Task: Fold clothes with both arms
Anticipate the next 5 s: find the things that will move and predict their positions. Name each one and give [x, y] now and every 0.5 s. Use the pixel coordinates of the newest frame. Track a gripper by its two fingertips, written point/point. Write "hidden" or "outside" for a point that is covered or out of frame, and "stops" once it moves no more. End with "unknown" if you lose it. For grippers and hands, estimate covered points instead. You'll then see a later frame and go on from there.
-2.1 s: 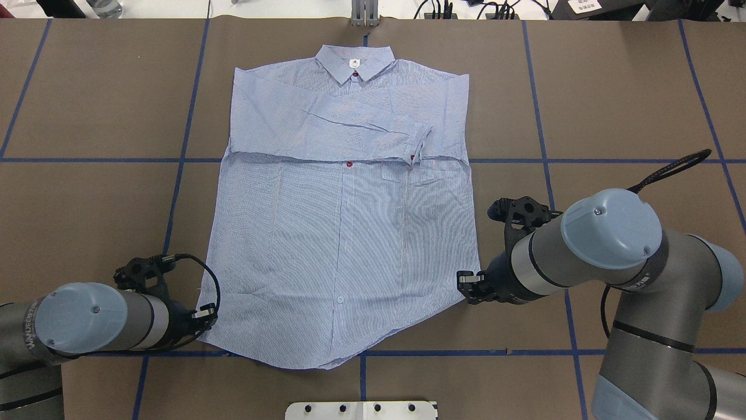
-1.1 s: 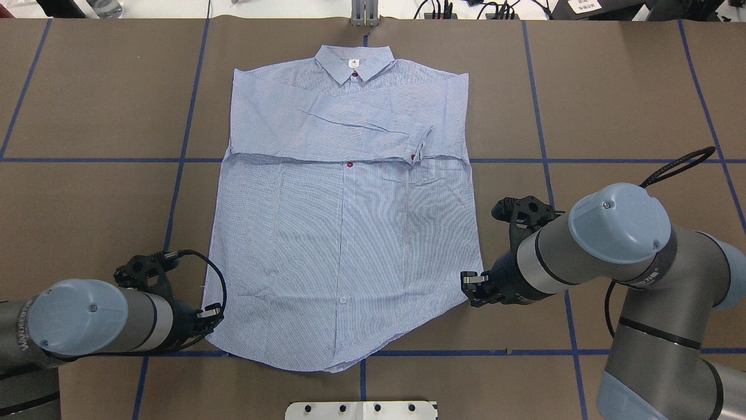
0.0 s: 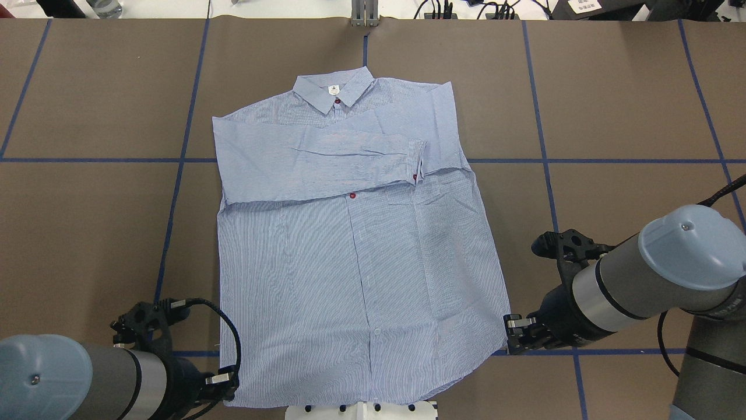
light blue striped shirt: [352, 243] [356, 251] [353, 242] [353, 221] [354, 209] [352, 194] [351, 182] [351, 174] [348, 171] [345, 167] [343, 159]
robot's left gripper: [230, 390]/[231, 389] [232, 409]/[233, 408] [229, 372]/[230, 372] [222, 315]/[223, 315] [219, 279]/[219, 278] [228, 209]/[229, 209] [210, 154]/[211, 154] [213, 137]/[214, 136] [204, 129]/[204, 129] [203, 115]/[203, 115] [213, 107]/[214, 107]
robot's right gripper: [512, 349]/[512, 349] [531, 379]/[531, 379] [509, 334]/[509, 334] [503, 284]/[503, 284] [497, 234]/[497, 234] [476, 189]/[476, 189] [476, 144]/[476, 144] [478, 111]/[478, 111] [470, 93]/[470, 93] [459, 79]/[459, 79] [456, 76]/[456, 76]

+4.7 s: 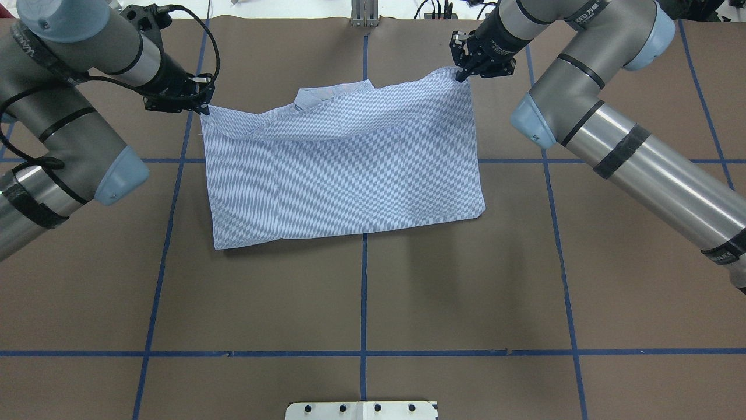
robot's left gripper: [209, 109]/[210, 109] [212, 109]/[213, 109] [211, 108]/[211, 108] [212, 107]/[212, 107] [200, 109]/[220, 103] [175, 95]/[214, 84] [172, 88]/[213, 76] stops
robot's right gripper: [459, 77]/[459, 77] [455, 76]/[455, 76] [460, 78]/[460, 78] [460, 79]/[460, 79] [456, 79]/[466, 83] [446, 76]/[480, 91] [449, 128]/[486, 141] [460, 170]/[498, 181] [459, 187]/[493, 196] [469, 190]/[480, 193] [474, 192]/[475, 192]

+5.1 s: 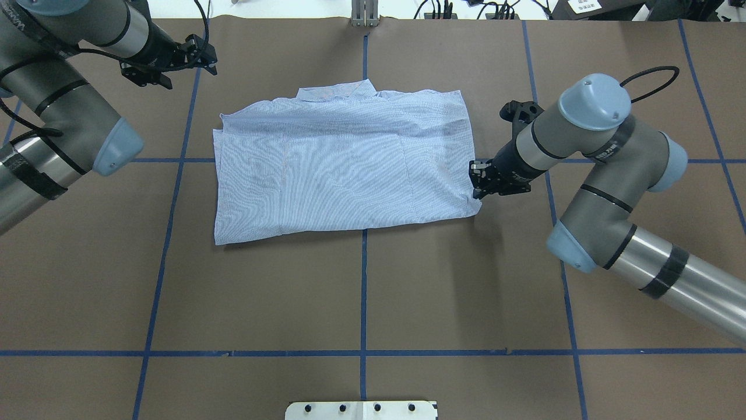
light blue striped shirt: [345, 162] [378, 190] [416, 228] [445, 280] [451, 295] stops
robot's left gripper: [172, 84]/[213, 72] [168, 86]/[209, 74] [168, 85]/[210, 72] [170, 84]/[211, 71] [172, 89]/[213, 77] [210, 156]/[252, 142] [261, 236]/[300, 213] [278, 286]/[314, 262] [275, 294]/[308, 271] [273, 297]/[305, 275] [277, 302]/[305, 283]
robot's right gripper: [477, 196]/[477, 196] [519, 242]/[520, 242] [547, 320]/[547, 320] outside outside [497, 299]/[539, 311] [490, 220]/[531, 236] [488, 213]/[530, 230] stops

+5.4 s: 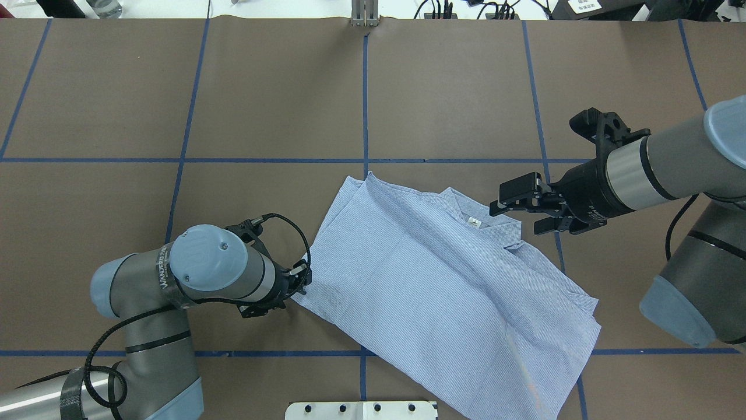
light blue striped shirt: [451, 295] [451, 295] [448, 294] [436, 288] [423, 273] [409, 258] [403, 247] [394, 231] stops
robot's left gripper: [283, 303]/[303, 290] [294, 297]/[295, 296] [293, 291]/[293, 290] [281, 259]/[281, 258] [296, 206]/[296, 206] [292, 162]/[292, 162] [305, 126]/[305, 126] [315, 110]/[316, 110] [316, 108]/[326, 101] [297, 110]/[331, 88] [262, 137]/[298, 115]
robot's right gripper: [491, 211]/[532, 228] [493, 209]/[534, 226] [495, 207]/[536, 224] [496, 206]/[537, 223] [497, 205]/[538, 222] [498, 204]/[539, 222] [499, 202]/[540, 220] [500, 198]/[541, 216] [499, 194]/[539, 212] [475, 223]/[517, 236] [462, 244]/[505, 254]

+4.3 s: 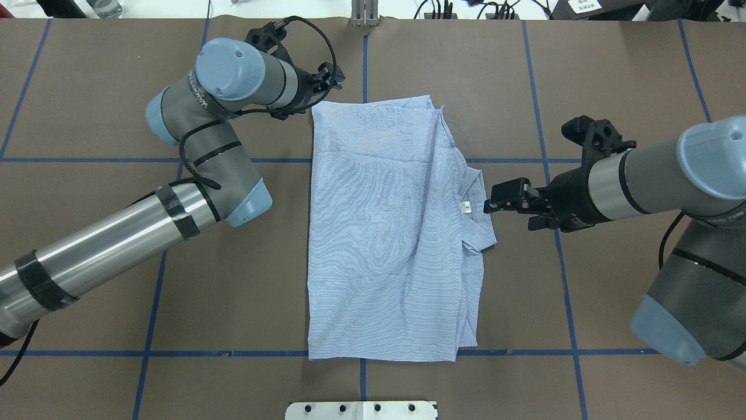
robot's left gripper: [306, 107]/[336, 88] [277, 124]/[312, 101] [249, 149]/[286, 127] [241, 158]/[277, 136] [243, 158]/[279, 136] stops
robot's right gripper: [486, 209]/[527, 224] [467, 237]/[509, 248] [440, 261]/[485, 270] [419, 296]/[465, 301] [429, 302]/[471, 307] [439, 307]/[471, 310] [455, 311]/[457, 311] [456, 308]/[456, 308] [461, 307]/[461, 307] [457, 318]/[461, 318] [441, 321]/[478, 324]

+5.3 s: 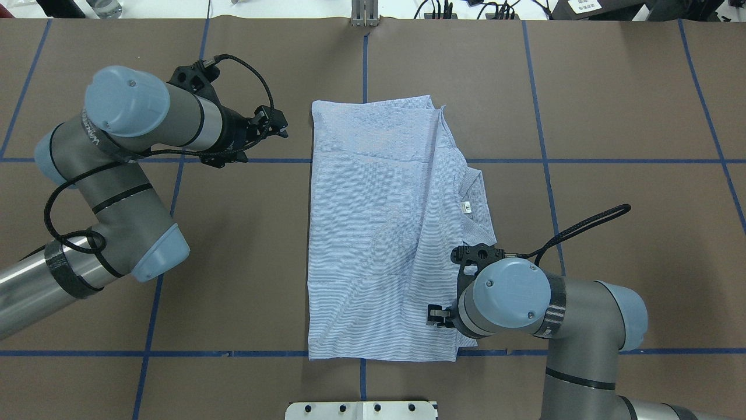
robot's left gripper: [247, 156]/[284, 134] [248, 156]/[284, 134] [248, 156]/[284, 133] [248, 156]/[284, 133] [248, 156]/[284, 133] [249, 155]/[285, 133] [251, 154]/[288, 132] [273, 200]/[310, 177] [307, 297]/[344, 271] [314, 350]/[351, 325] [308, 360]/[344, 337]
robot's right gripper: [440, 322]/[477, 325] [445, 324]/[470, 326] [458, 325]/[458, 325] [457, 325]/[457, 325] [472, 338]/[472, 338] [475, 352]/[480, 352] [433, 315]/[472, 319] [401, 270]/[450, 279] [398, 261]/[447, 273] stops

